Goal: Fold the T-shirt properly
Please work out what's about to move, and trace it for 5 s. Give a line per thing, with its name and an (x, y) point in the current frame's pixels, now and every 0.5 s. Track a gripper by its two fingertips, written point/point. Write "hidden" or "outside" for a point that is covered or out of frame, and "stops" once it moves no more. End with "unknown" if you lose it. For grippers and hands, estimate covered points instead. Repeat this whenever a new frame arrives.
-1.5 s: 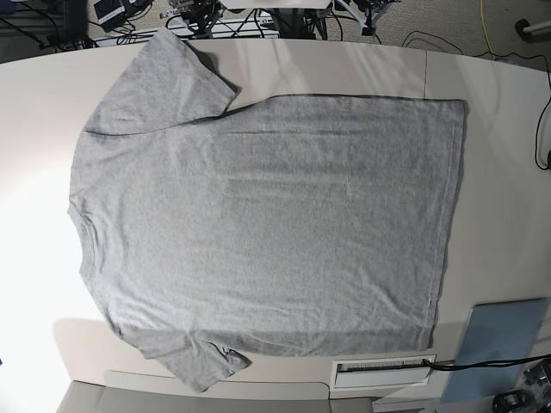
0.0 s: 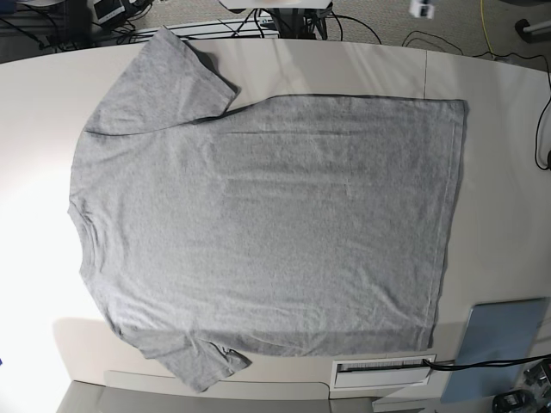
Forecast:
robot's left gripper: outside (455, 20)/(435, 8) (483, 89)/(469, 67) (474, 115)/(461, 93) (440, 111)/(429, 89) (446, 130)/(435, 109) (439, 116)/(439, 115) stops
robot's right gripper: outside outside (110, 46)/(102, 52) (107, 85)/(100, 91) (110, 89)/(96, 99) (105, 85)/(93, 96) (119, 81)/(110, 94) (111, 67)/(107, 83) (118, 58)/(115, 74) (124, 73)/(122, 88) (132, 83)/(129, 94)

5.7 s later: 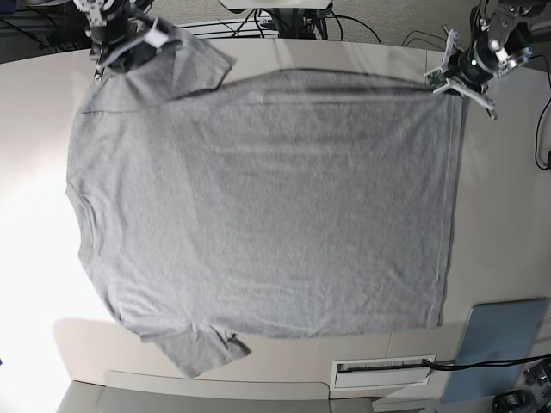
gray T-shirt: (257, 199) (261, 176) (261, 173) (261, 188) (261, 207) (260, 212) (260, 214) (260, 214) (260, 214) (260, 213) (265, 178)
robot's left gripper: (444, 94)/(444, 92) (453, 61)/(452, 60) (457, 82)/(456, 80) (465, 140)/(463, 139) (473, 158)/(472, 157) (476, 179)/(475, 178) (470, 178)/(469, 176) (480, 185)/(458, 170) (445, 159)/(445, 159) (445, 146)/(445, 146) (455, 99)/(455, 99)
robot's right gripper: (117, 66)/(116, 67) (113, 21)/(112, 22) (110, 46)/(109, 47) (105, 116)/(104, 117) (109, 161)/(109, 162) (114, 183)/(113, 184) (112, 182)/(111, 183) (118, 176)/(104, 189) (115, 149)/(114, 150) (109, 115)/(109, 115) (113, 70)/(113, 70)

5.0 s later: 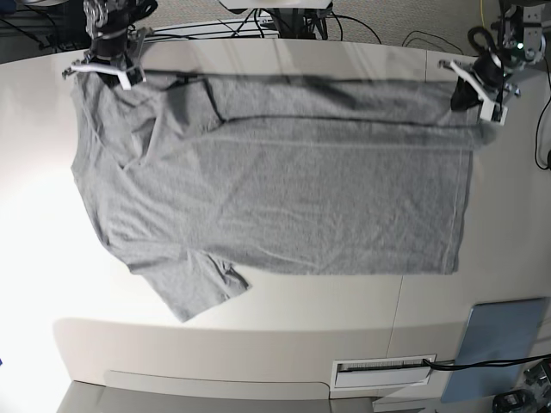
gray T-shirt: (265, 178) (264, 143) (267, 139) stops
robot's left gripper: (455, 99)/(455, 99) (461, 66)/(461, 66) (480, 136)/(470, 131) (488, 202)/(469, 198) (479, 232)/(462, 233) (459, 225)/(447, 225) (451, 220)/(449, 220) stops
robot's right gripper: (113, 70)/(113, 70) (102, 40)/(101, 40) (94, 109)/(94, 109) (100, 158)/(79, 162) (103, 163)/(82, 167) (103, 169)/(82, 172) (126, 196)/(105, 202) (129, 219)/(112, 224) (130, 225)/(115, 229) (135, 217)/(121, 221) (144, 224)/(130, 227)

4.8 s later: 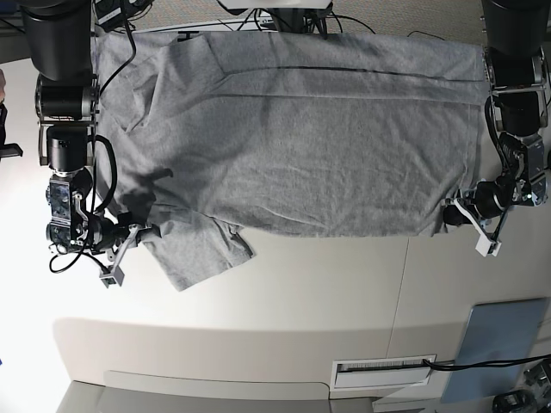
gray T-shirt: (267, 139) (267, 139) (268, 138) (270, 138) (270, 137) (272, 137) (273, 138) (273, 138) (274, 136) (275, 127) (276, 107)
robot's left gripper: (449, 220)/(447, 220) (449, 220)/(448, 220) (454, 223)/(453, 222) (455, 209)/(454, 209) (458, 211)/(457, 211) (459, 209)/(458, 209) (459, 209)/(458, 209) (459, 209)/(458, 209) (460, 210)/(458, 210) (478, 203)/(476, 203) (486, 163)/(485, 163)
robot's right gripper: (143, 224)/(129, 227) (140, 214)/(133, 216) (129, 233)/(128, 233) (102, 197)/(102, 197) (117, 223)/(96, 232) (147, 225)/(128, 237) (137, 236)/(117, 245) (148, 217)/(136, 221) (139, 226)/(138, 226) (108, 211)/(106, 211) (91, 159)/(90, 159)

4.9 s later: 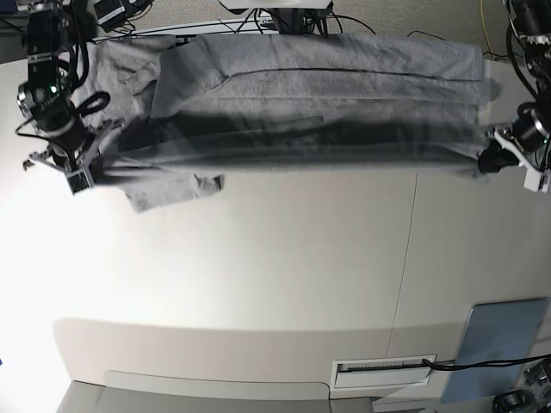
gray T-shirt: (276, 108) (273, 102) (271, 95) (270, 95) (270, 95) (270, 95) (270, 95) (270, 95) (270, 95) (272, 94) (275, 91)
robot's left gripper: (486, 173)/(485, 173) (481, 136)/(480, 136) (484, 133)/(473, 130) (488, 144)/(468, 139) stops
robot's right gripper: (93, 168)/(91, 169) (93, 110)/(91, 111) (100, 96)/(81, 103) (97, 151)/(77, 154) (141, 164)/(124, 165) (142, 163)/(141, 163) (147, 154)/(146, 154) (146, 169)/(128, 173) (156, 171)/(154, 172) (159, 167)/(157, 168) (182, 75)/(180, 76)

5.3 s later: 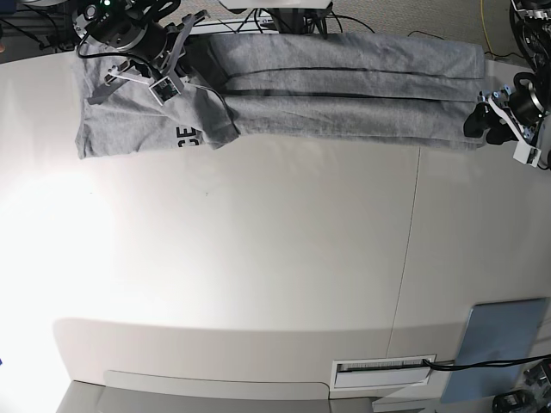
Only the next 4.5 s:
gray T-shirt: (275, 90) (275, 90) (275, 90) (275, 90) (275, 90) (287, 95) (286, 98) (262, 95) (246, 92) (241, 90)
robot's left gripper: (488, 144)/(468, 138) (495, 145)/(474, 139) (497, 115)/(478, 114) (487, 110)/(474, 113) (475, 110)/(464, 114) (480, 117)/(478, 118) (478, 139)/(476, 139) (365, 111)/(362, 110) (267, 99)/(265, 98) (268, 128)/(239, 113)
robot's right gripper: (188, 60)/(187, 61) (192, 52)/(180, 60) (184, 56)/(173, 63) (184, 56)/(173, 63) (184, 56)/(173, 63) (184, 56)/(173, 64) (173, 66)/(161, 73) (158, 76)/(146, 83) (123, 91)/(110, 97) (123, 91)/(110, 96)

